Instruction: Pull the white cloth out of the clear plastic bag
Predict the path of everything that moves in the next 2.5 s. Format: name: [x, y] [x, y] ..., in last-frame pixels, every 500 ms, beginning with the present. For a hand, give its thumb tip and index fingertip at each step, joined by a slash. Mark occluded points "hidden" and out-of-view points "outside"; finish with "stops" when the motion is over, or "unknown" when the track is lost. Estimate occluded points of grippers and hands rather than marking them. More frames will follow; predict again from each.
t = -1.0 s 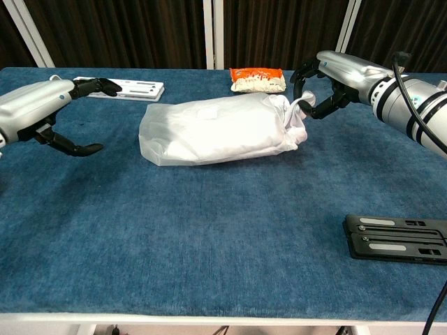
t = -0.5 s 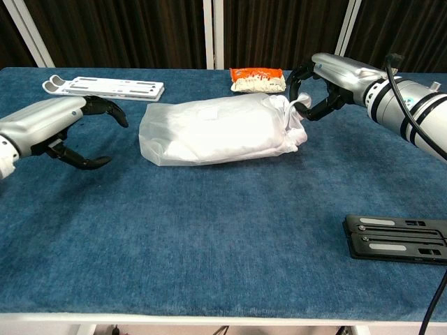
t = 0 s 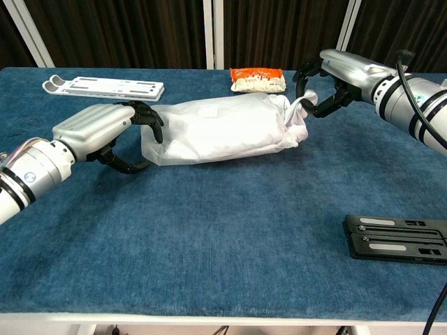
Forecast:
clear plastic bag: [216, 130] [216, 129] [188, 134] [132, 147] [129, 155] [131, 161]
white cloth: [237, 128] [237, 128] [260, 130] [308, 138] [322, 153] [322, 155]
left robot hand: [149, 163]/[160, 142] [148, 154]/[150, 147] [113, 148]/[115, 140] [43, 147]/[47, 137] [31, 158]/[36, 146] outside
right robot hand: [302, 102]/[300, 97] [301, 103]/[298, 98] [342, 98]/[339, 94] [416, 89]/[408, 80] [430, 112]/[413, 95] outside

